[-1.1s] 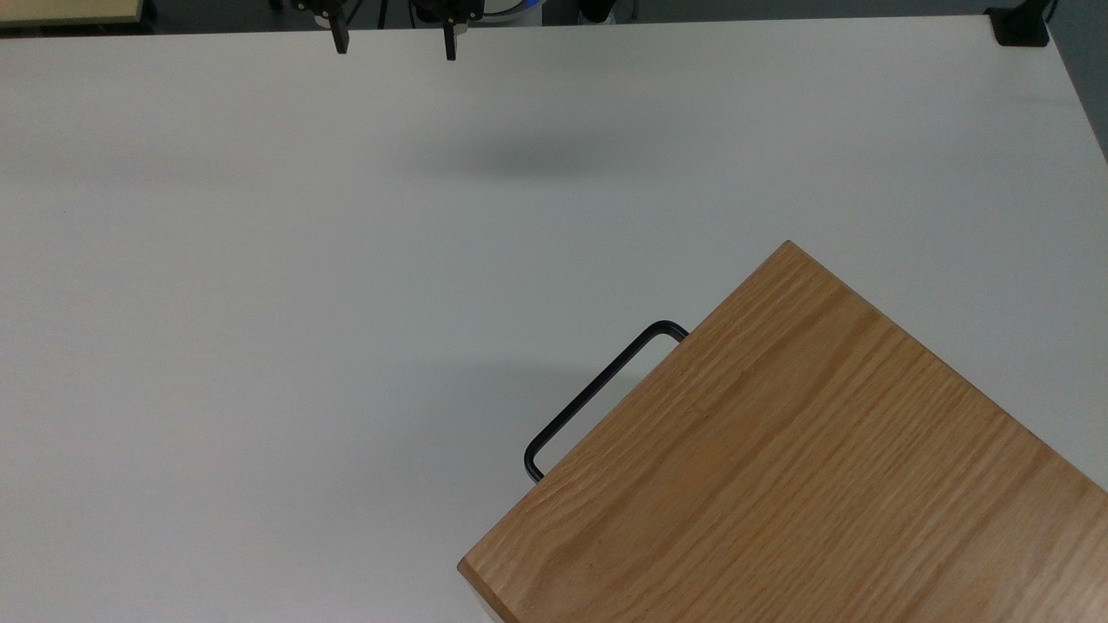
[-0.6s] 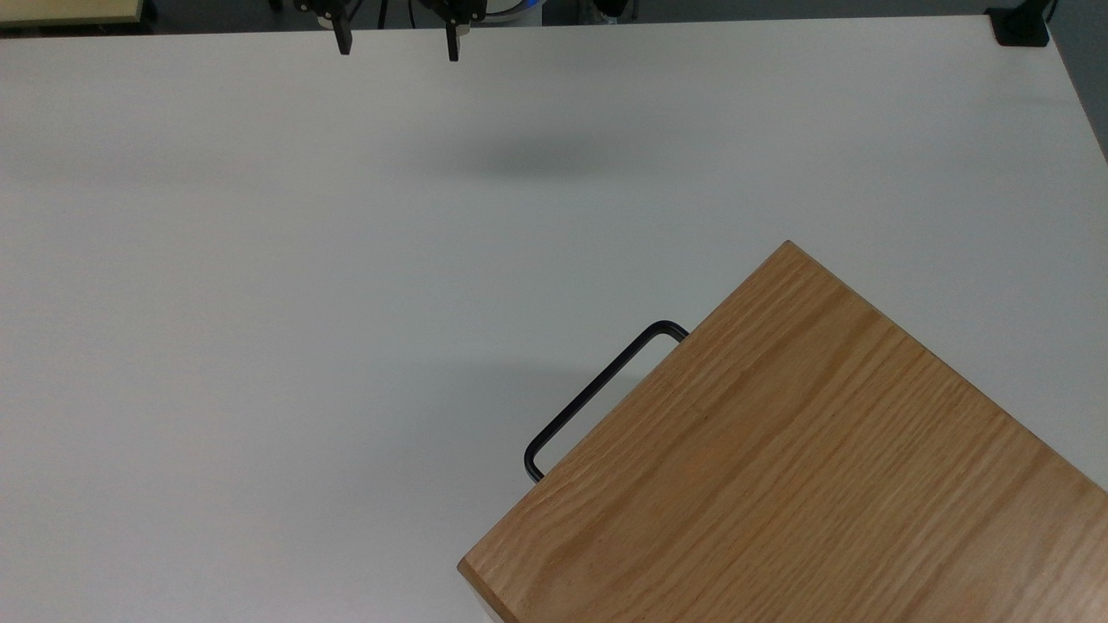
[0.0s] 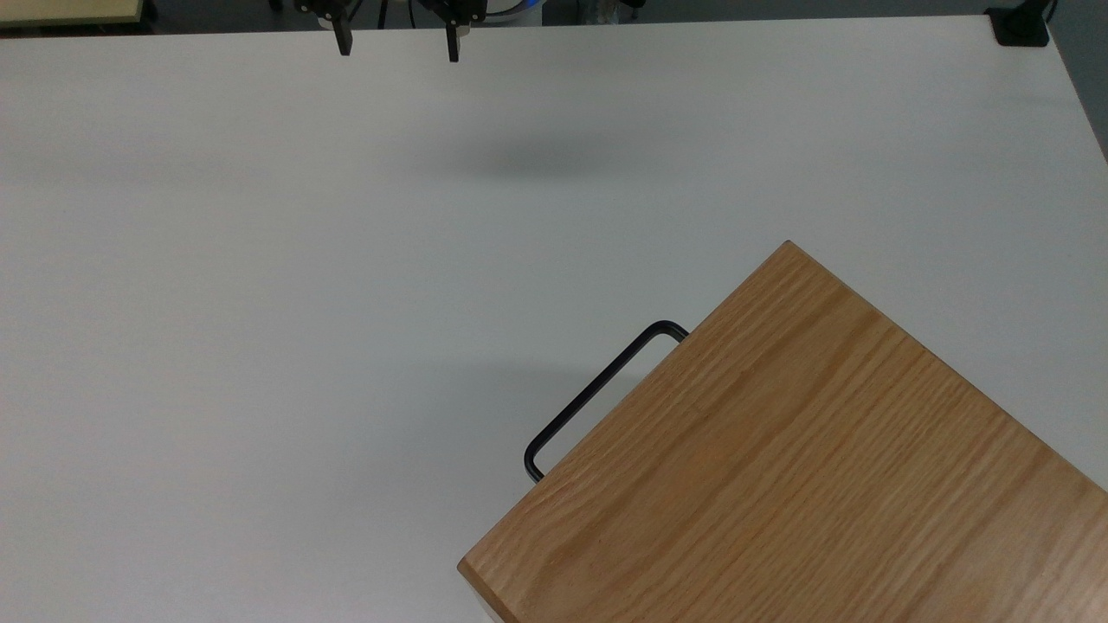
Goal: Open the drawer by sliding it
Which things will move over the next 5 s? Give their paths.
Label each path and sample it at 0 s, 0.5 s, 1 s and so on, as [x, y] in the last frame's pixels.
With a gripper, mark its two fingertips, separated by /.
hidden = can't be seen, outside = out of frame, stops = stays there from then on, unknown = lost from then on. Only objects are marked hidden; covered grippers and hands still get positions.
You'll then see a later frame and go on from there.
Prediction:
gripper: [353, 52]/[451, 57] [350, 54]/[448, 57] [323, 75]/[421, 72] [371, 175]/[445, 172] [470, 296]/[493, 306] [555, 382]/[576, 390] [537, 377]/[575, 391] [566, 381]/[592, 389] [610, 396]/[627, 401] stops

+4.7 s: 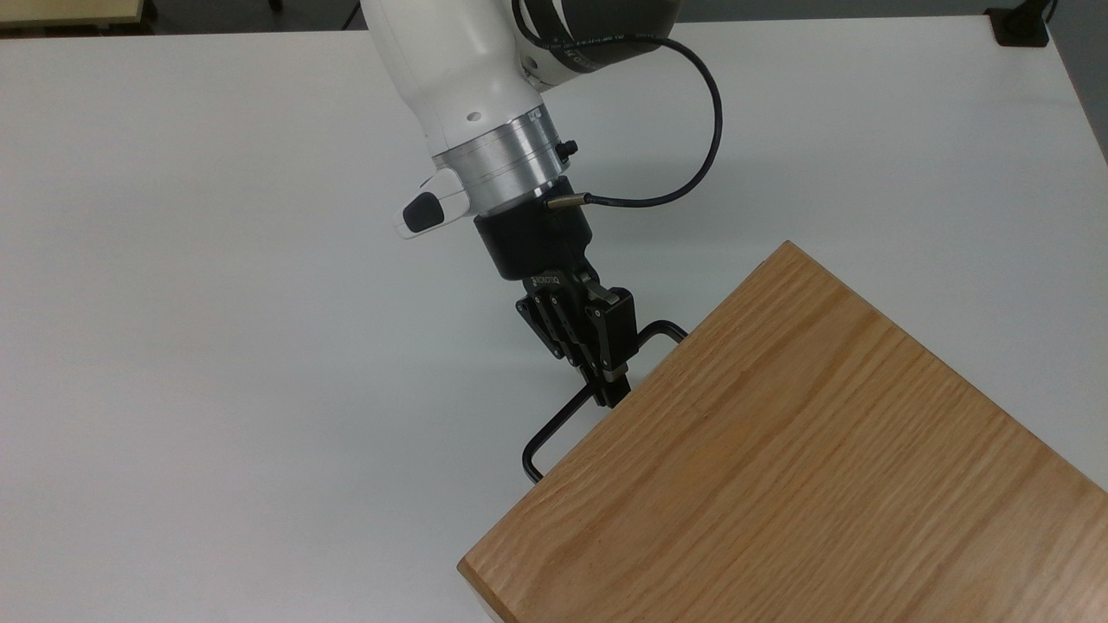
wooden drawer with black handle: [776, 543] [770, 539] [750, 525] [719, 504] [677, 478] [632, 446] [577, 403] [526, 363] [484, 332] [475, 323] [474, 320]
wooden cabinet: [810, 540] [809, 540] [806, 539] [801, 537] [791, 533] stops
gripper: [613, 399]/[624, 401] [608, 397]/[619, 399] [590, 387]/[600, 389] [564, 366]/[575, 368] [512, 339]/[522, 341] [481, 317]/[492, 318] [437, 282]/[448, 282] [393, 244]/[405, 245] [352, 212]/[363, 212] [319, 189]/[355, 185] [288, 145]/[361, 131]

